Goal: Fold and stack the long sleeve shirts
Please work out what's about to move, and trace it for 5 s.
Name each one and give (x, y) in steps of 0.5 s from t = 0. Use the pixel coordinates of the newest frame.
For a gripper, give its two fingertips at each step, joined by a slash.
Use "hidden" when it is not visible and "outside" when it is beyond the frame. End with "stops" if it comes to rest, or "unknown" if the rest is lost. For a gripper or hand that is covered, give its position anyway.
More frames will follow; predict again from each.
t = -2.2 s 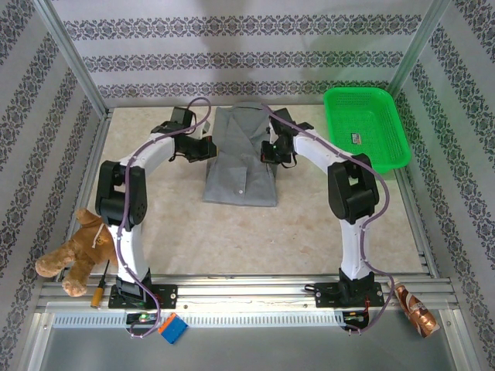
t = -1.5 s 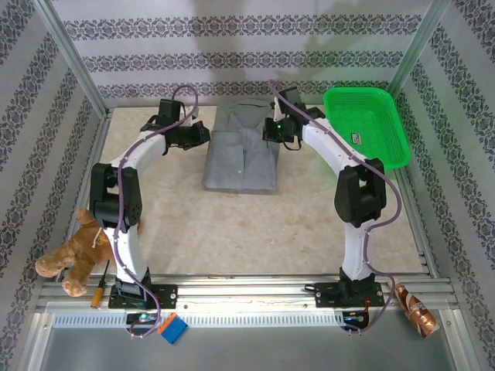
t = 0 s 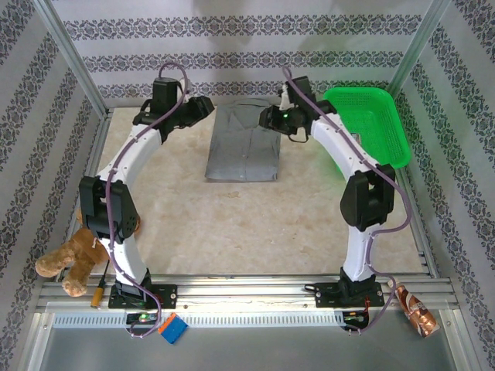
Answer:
grey long sleeve shirt: (245, 142) (246, 152) (246, 162) (230, 179) (209, 196) (209, 196) (209, 196) (210, 195) (204, 194) (201, 194) (217, 190)
robot's left gripper: (205, 112)/(212, 107) (212, 174)/(214, 173) (203, 180)/(206, 179) (202, 146)/(205, 144) (154, 158)/(164, 149) (158, 226)/(167, 216) (162, 230)/(170, 220) (168, 220)/(169, 219) (155, 191)/(155, 191) (175, 170)/(175, 170) (178, 169)/(178, 169)
robot's right gripper: (262, 123)/(272, 127) (257, 175)/(264, 177) (254, 183)/(264, 187) (209, 209)/(214, 219) (186, 200)/(195, 212) (205, 177)/(214, 178) (213, 187)/(220, 186) (219, 186)/(224, 186) (204, 201)/(207, 201) (192, 195)/(202, 198) (223, 179)/(234, 185)

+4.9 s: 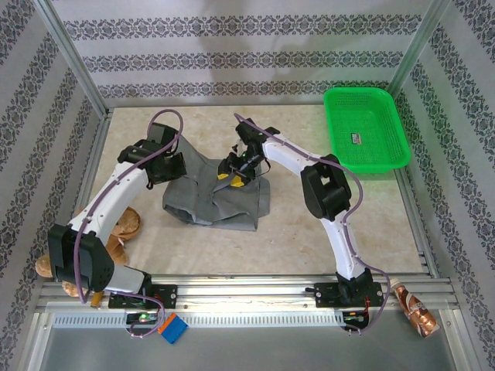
grey long sleeve shirt: (214, 189) (230, 193) (242, 196) (248, 199) (250, 199) (252, 199) (252, 199) (253, 201) (272, 186) (279, 180) (274, 187)
robot's left gripper: (177, 171)/(177, 171) (205, 164)/(205, 164) (247, 179)/(247, 179) (260, 192)/(261, 192) (266, 206)/(276, 208) (256, 186)/(272, 186) (241, 207)/(255, 205) (241, 207)/(255, 205) (200, 164)/(224, 158) (177, 167)/(202, 162) (167, 196)/(191, 184)
robot's right gripper: (220, 178)/(231, 184) (263, 176)/(275, 181) (275, 185)/(286, 191) (276, 183)/(286, 190) (302, 179)/(313, 190) (286, 187)/(298, 197) (274, 206)/(287, 215) (282, 212)/(286, 214) (294, 186)/(294, 186) (302, 146)/(302, 146) (239, 212)/(242, 209)

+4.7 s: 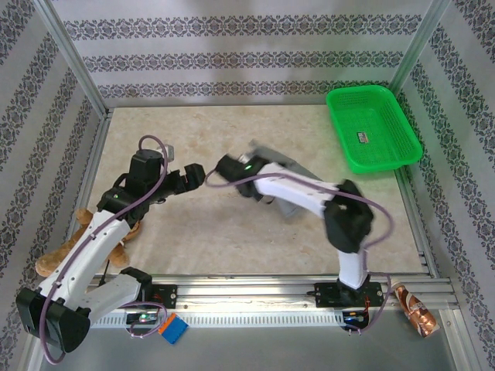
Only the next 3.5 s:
grey long sleeve shirt: (280, 179) (269, 193) (252, 194) (224, 176) (195, 159) (168, 148) (156, 145) (155, 145)
robot's left gripper: (177, 179)/(202, 172) (168, 196)/(191, 183) (211, 205)/(233, 192) (256, 201)/(273, 192) (188, 167)/(206, 169) (138, 149)/(158, 154) (113, 129)/(140, 136) (121, 180)/(150, 172)
robot's right gripper: (268, 179)/(268, 179) (216, 218)/(229, 212) (264, 172)/(286, 178) (305, 186)/(329, 194) (303, 185)/(327, 193) (301, 184)/(327, 193) (300, 189)/(326, 197) (325, 193)/(354, 191)

